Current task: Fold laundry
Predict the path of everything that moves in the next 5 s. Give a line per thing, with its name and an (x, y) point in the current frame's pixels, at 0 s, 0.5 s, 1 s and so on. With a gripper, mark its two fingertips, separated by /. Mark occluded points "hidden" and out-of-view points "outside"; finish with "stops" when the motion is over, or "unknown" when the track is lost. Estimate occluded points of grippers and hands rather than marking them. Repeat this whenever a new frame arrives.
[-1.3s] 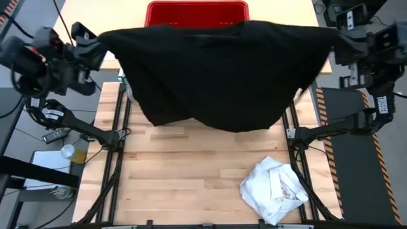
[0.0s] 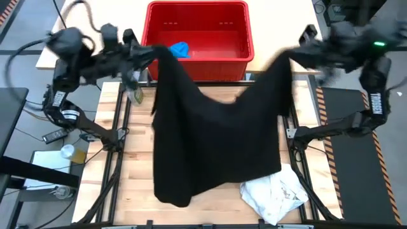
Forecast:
black T-shirt: (218, 132) (216, 137) (215, 141) (213, 145) (207, 160) (205, 159) (204, 152) (202, 146) (199, 141) (202, 134) (207, 128)
robot's left gripper: (162, 49)/(162, 49) outside (145, 70)/(145, 70) (148, 150)/(148, 150) (145, 169)/(145, 169) (139, 158)/(139, 159) (144, 144)/(144, 144) (147, 127)/(147, 127) (145, 122)/(145, 122) (153, 108)/(153, 108) (159, 100)/(159, 100)
robot's right gripper: (287, 51)/(287, 50) outside (278, 83)/(277, 83) (292, 140)/(291, 139) (262, 127)/(262, 126) (259, 115)/(259, 115) (245, 100)/(245, 99) (238, 96)/(238, 95) (242, 98)/(242, 97) (253, 92)/(253, 91) (257, 92)/(257, 91)

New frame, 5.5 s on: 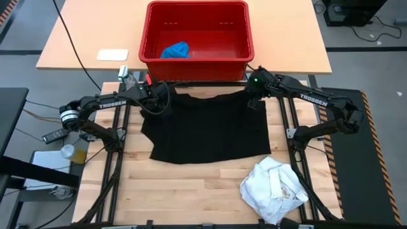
black T-shirt: (206, 127) (206, 127) (206, 127) (206, 127) (206, 127) (206, 127) (206, 128) (213, 131) (217, 132) (220, 134) (220, 136)
robot's left gripper: (163, 95)/(163, 95) (156, 89)/(160, 96) (151, 114)/(154, 125) (153, 152)/(147, 163) (161, 154)/(157, 164) (154, 151)/(151, 159) (158, 156)/(158, 157) (179, 151)/(179, 152) (179, 149)/(179, 149) (182, 152)/(182, 152) (188, 158)/(188, 158)
robot's right gripper: (250, 92)/(251, 91) (252, 95)/(256, 88) (245, 107)/(249, 100) (232, 112)/(236, 105) (230, 112)/(234, 106) (227, 112)/(231, 105) (224, 117)/(227, 110) (215, 140)/(215, 131) (202, 154)/(203, 144) (189, 156)/(193, 141) (189, 155)/(190, 149)

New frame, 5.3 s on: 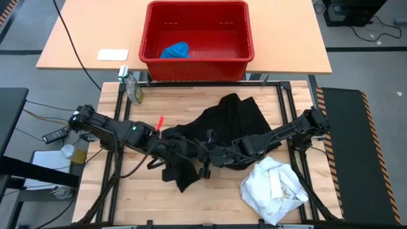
black T-shirt: (219, 137) (218, 139) (219, 138) (221, 137) (223, 135) (205, 143) (196, 167) (192, 190) (196, 199) (200, 208) (187, 172)
robot's left gripper: (183, 158)/(183, 160) (168, 157)/(170, 166) (173, 156)/(177, 165) (181, 150)/(185, 161) (186, 145)/(187, 146) (180, 136)/(180, 136) (171, 148)/(171, 148) (160, 197)/(160, 197) outside outside (158, 144)/(158, 144)
robot's right gripper: (190, 154)/(191, 153) (193, 153)/(193, 153) (195, 151)/(195, 151) (195, 154)/(195, 153) (196, 153)/(196, 153) (208, 146)/(208, 145) (234, 149)/(233, 148) (258, 181)/(257, 181) (281, 195)/(279, 195) (279, 190)/(278, 191) (221, 136)/(221, 136)

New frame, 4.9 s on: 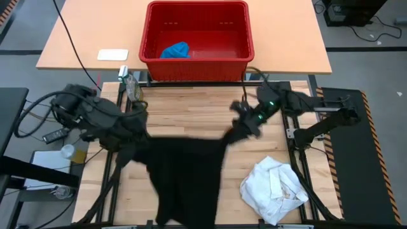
black T-shirt: (187, 176) (189, 160) (192, 146) (195, 123) (193, 133) (193, 133) (193, 137) (194, 141) (193, 146) stops
robot's left gripper: (158, 153)/(158, 153) (166, 133)/(166, 134) (165, 110)/(165, 111) (173, 89)/(173, 90) (175, 114)/(175, 115) (170, 109)/(170, 110) (175, 126)/(175, 126) (175, 138)/(175, 138) (172, 156)/(172, 157) (168, 164)/(166, 173) (170, 138)/(171, 146)
robot's right gripper: (227, 147)/(227, 147) (215, 120)/(215, 119) (216, 99)/(217, 98) (222, 85)/(222, 85) (217, 119)/(217, 118) (220, 111)/(220, 111) (221, 130)/(221, 130) (219, 144)/(219, 143) (219, 161)/(219, 159) (232, 178)/(229, 169) (214, 152)/(215, 145)

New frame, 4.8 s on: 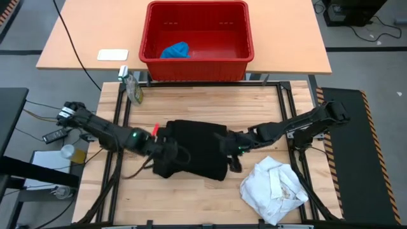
robot's left gripper: (174, 148)/(173, 157) (173, 134)/(174, 140) (172, 137)/(173, 142) (166, 138)/(166, 139) (159, 129)/(159, 129) (165, 122)/(169, 125) (175, 122)/(178, 127) (174, 120)/(177, 123) (179, 135)/(181, 140) (188, 121)/(189, 128) (185, 123)/(183, 130)
robot's right gripper: (222, 163)/(221, 154) (209, 139)/(211, 133) (209, 143)/(211, 136) (209, 148)/(210, 143) (209, 148)/(210, 143) (208, 149)/(209, 144) (207, 149)/(208, 144) (206, 148)/(208, 143) (207, 139)/(209, 134) (221, 135)/(223, 129) (224, 139)/(226, 130)

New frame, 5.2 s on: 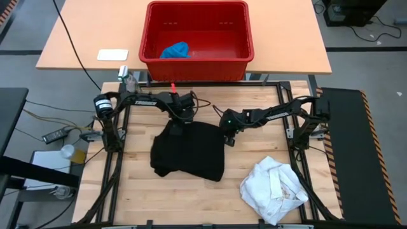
black T-shirt: (188, 150) (192, 131) (195, 132) (204, 132) (204, 132) (205, 132) (204, 132) (201, 133) (199, 133) (198, 135) (195, 136)
robot's left gripper: (184, 126)/(184, 129) (182, 104)/(182, 104) (186, 109)/(186, 110) (189, 103)/(191, 111) (201, 144)/(200, 154) (211, 154)/(206, 165) (208, 159)/(207, 162) (203, 155)/(203, 155) (201, 152)/(201, 152) (198, 150)/(198, 150) (187, 156)/(188, 162)
robot's right gripper: (222, 135)/(223, 131) (224, 115)/(224, 114) (230, 124)/(231, 123) (240, 136)/(242, 133) (238, 142)/(241, 138) (244, 132)/(248, 128) (240, 136)/(244, 132) (235, 149)/(235, 141) (221, 161)/(221, 149) (214, 156)/(217, 146) (215, 151)/(215, 150)

